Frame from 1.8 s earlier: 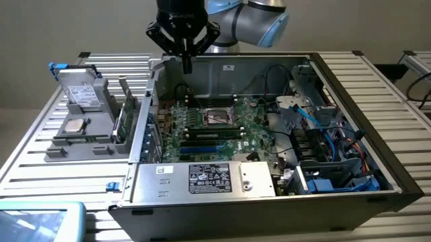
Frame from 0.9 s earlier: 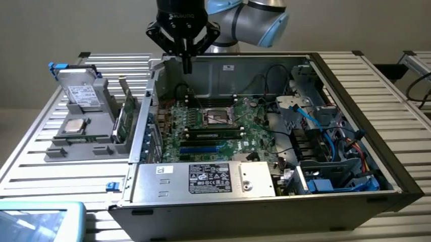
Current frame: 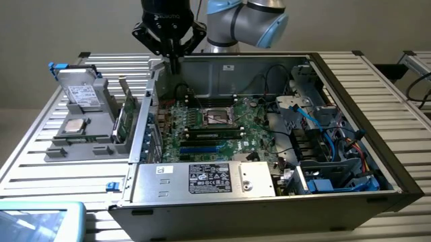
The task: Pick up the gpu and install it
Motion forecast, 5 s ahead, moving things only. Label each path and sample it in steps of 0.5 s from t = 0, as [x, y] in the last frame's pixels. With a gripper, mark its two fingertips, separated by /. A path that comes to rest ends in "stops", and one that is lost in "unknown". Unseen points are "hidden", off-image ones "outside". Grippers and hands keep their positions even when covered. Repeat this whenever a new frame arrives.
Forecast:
gripper: [175, 71]/[174, 71] [164, 72]/[163, 72] [153, 73]/[152, 73] [142, 74]/[141, 74] [131, 76]/[130, 76] [120, 77]/[119, 77] [113, 78]/[112, 78] [107, 79]/[106, 79] [103, 80]/[102, 80] stops

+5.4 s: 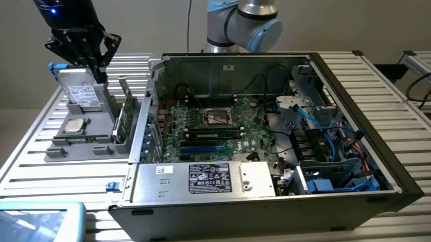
gripper: [103, 80]/[102, 80] [105, 80]/[100, 80] [110, 81]/[95, 81] [111, 84]/[95, 84] [112, 87]/[96, 87] [113, 90]/[97, 90] [114, 92]/[98, 93] [115, 94]/[100, 94] [116, 96]/[101, 97] [117, 99]/[102, 99] [118, 101]/[104, 101]

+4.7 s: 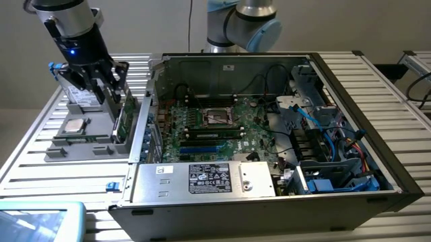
gripper: [117, 100]/[103, 100] [119, 101]/[104, 101] [120, 103]/[106, 103] [121, 103]/[107, 104] [122, 106]/[108, 107] [123, 109]/[109, 110] [125, 112]/[111, 112] [126, 114]/[112, 115] [127, 117]/[114, 117] stops

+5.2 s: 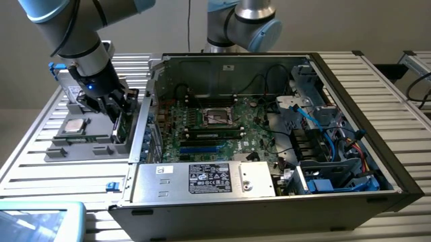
green graphics card: [125, 116] [125, 116] [125, 116] [125, 116] [125, 116] [125, 116] [125, 116] [125, 116] [124, 114] [122, 110] [119, 104]
gripper: [129, 119]/[115, 120] [129, 119]/[116, 120] [129, 120]/[116, 120] [129, 120]/[116, 120] [129, 120]/[116, 121] [129, 120]/[116, 121] [129, 120]/[117, 121] [126, 120]/[119, 121] [126, 120]/[119, 120] [124, 114]/[117, 114] [121, 108]/[114, 108]

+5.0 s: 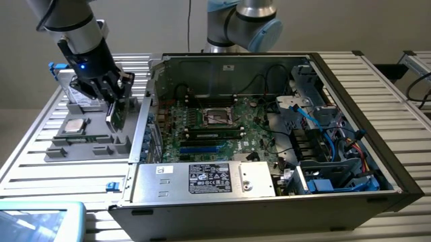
green graphics card: [119, 104] [116, 98] [114, 92] [111, 85] [113, 78] [115, 70] [117, 63] [119, 55] [128, 53] [139, 52] [150, 52]
gripper: [121, 108]/[114, 108] [119, 101]/[111, 101] [116, 93]/[108, 94] [114, 85]/[106, 86] [113, 77]/[104, 77] [114, 68]/[105, 68] [120, 58]/[110, 59] [123, 52]/[114, 52] [129, 48]/[119, 48] [141, 47]/[131, 47] [152, 47]/[143, 47]

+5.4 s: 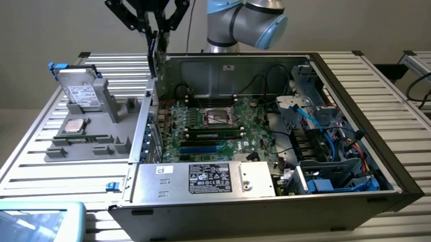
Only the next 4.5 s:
green graphics card: [158, 51] [169, 52] [180, 54] [189, 56] [199, 59] [210, 62] [219, 65] [229, 69] [233, 71] [238, 73]
gripper: [162, 47]/[152, 47] [173, 48]/[164, 48] [184, 50]/[175, 50] [193, 51]/[184, 51] [202, 54]/[192, 54] [212, 57]/[203, 57] [220, 61]/[211, 61] [230, 64]/[220, 64] [235, 67]/[226, 67] [239, 69]/[230, 69]

